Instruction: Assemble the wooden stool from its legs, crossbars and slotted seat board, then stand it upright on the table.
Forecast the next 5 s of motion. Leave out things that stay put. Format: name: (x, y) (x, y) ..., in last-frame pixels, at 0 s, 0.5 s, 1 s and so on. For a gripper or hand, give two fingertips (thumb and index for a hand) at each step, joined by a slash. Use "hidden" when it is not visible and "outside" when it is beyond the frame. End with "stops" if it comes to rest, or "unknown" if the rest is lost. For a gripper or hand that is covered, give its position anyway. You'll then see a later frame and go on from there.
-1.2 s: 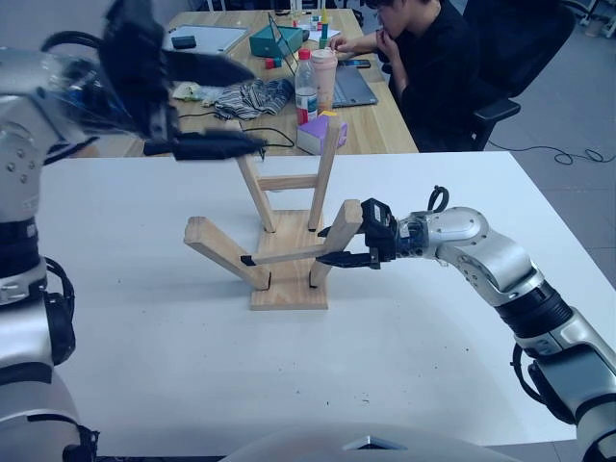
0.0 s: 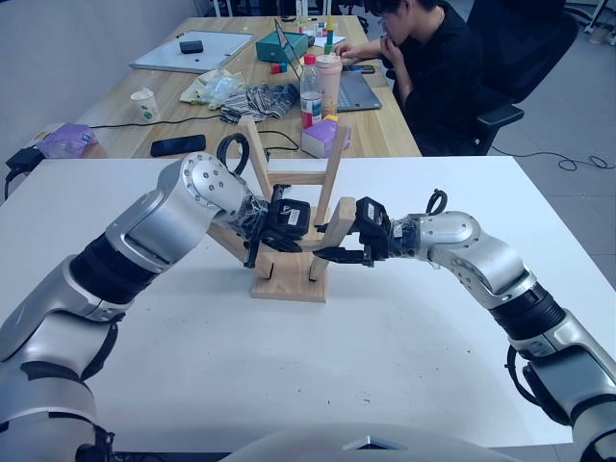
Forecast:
wooden stool: (286, 222) (291, 219) (284, 221) (273, 229) (270, 235) (279, 237) (316, 246) (338, 240) (345, 239) (343, 240) (335, 249)
left gripper: (301, 250)/(304, 239) (305, 249)/(308, 237) (309, 244)/(303, 226) (292, 263)/(290, 243) (278, 230)/(270, 197) (203, 196)/(172, 162) (279, 334)/(278, 298) (256, 263)/(241, 236) (254, 250)/(238, 226) (248, 250)/(232, 228) (255, 255)/(239, 231)
right gripper: (313, 252)/(316, 228) (312, 249)/(317, 226) (334, 279)/(345, 253) (342, 290)/(360, 257) (346, 289)/(368, 256) (356, 274)/(384, 247) (380, 276)/(405, 246) (396, 321)/(410, 277) (341, 306)/(368, 278) (333, 298)/(358, 284) (358, 308)/(379, 297)
hand on the left: (340, 54)/(334, 53) (341, 54)/(335, 52) (337, 41)/(331, 39) (337, 44)/(330, 42) (338, 44)/(331, 42) stops
hand on the right: (389, 38)/(383, 37) (391, 38)/(385, 37) (391, 25)/(386, 23) (384, 32)/(378, 33) (387, 31)/(380, 31) (382, 38)/(375, 40) (382, 47)/(373, 49) (384, 34)/(378, 34) stops

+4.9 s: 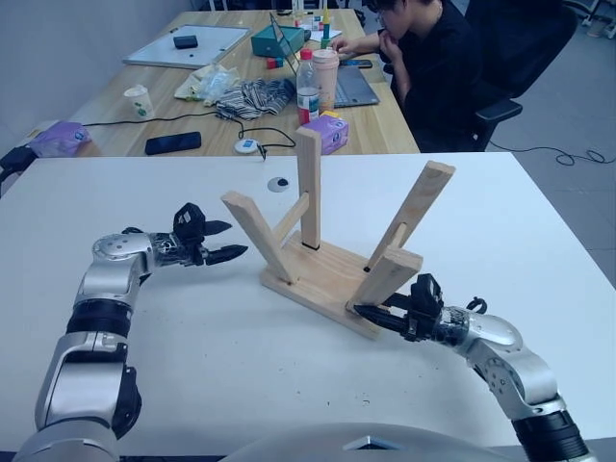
wooden stool: (333, 247) (344, 258) (342, 261) (339, 256) (333, 242) (331, 236) (332, 231) (334, 218) (336, 204) (337, 189) (338, 171)
left gripper: (248, 247)/(232, 225) (280, 287)/(269, 256) (289, 298)/(279, 275) (292, 285)/(283, 273) (272, 240)/(265, 243) (252, 254)/(242, 243) (258, 297)/(246, 258) (262, 262)/(251, 239) (265, 227)/(256, 219) (231, 201)/(240, 198) (173, 183)/(210, 175)
right gripper: (353, 307)/(375, 297) (378, 314)/(395, 295) (378, 314)/(391, 295) (379, 290)/(388, 278) (391, 236)/(395, 243) (411, 246)/(417, 243) (414, 289)/(426, 258) (406, 258)/(417, 238) (398, 228)/(408, 219) (435, 211)/(425, 198) (501, 202)/(460, 176)
hand on the left: (337, 49)/(331, 47) (340, 49)/(334, 47) (337, 50)/(332, 48) (335, 47)/(329, 45) (335, 42)/(329, 40) (337, 44)/(331, 42) (337, 43)/(332, 41) (339, 39)/(333, 37) (340, 35)/(334, 33) (339, 35)/(333, 33) (336, 38)/(330, 36)

